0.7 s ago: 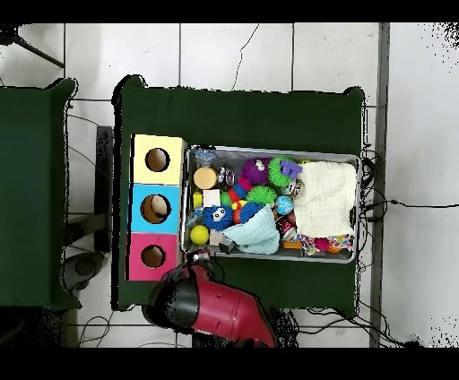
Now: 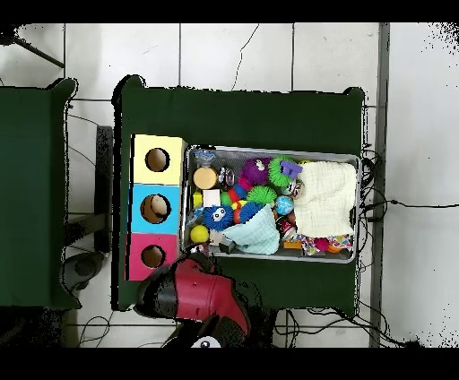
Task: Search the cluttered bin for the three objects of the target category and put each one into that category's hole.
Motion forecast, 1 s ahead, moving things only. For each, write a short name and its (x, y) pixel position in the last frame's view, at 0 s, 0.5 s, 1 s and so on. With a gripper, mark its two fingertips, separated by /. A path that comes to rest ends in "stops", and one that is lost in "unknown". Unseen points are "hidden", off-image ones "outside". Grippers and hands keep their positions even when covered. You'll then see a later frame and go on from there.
gripper: (217, 245)/(223, 259) (227, 227)/(234, 239) (233, 222)/(240, 233)

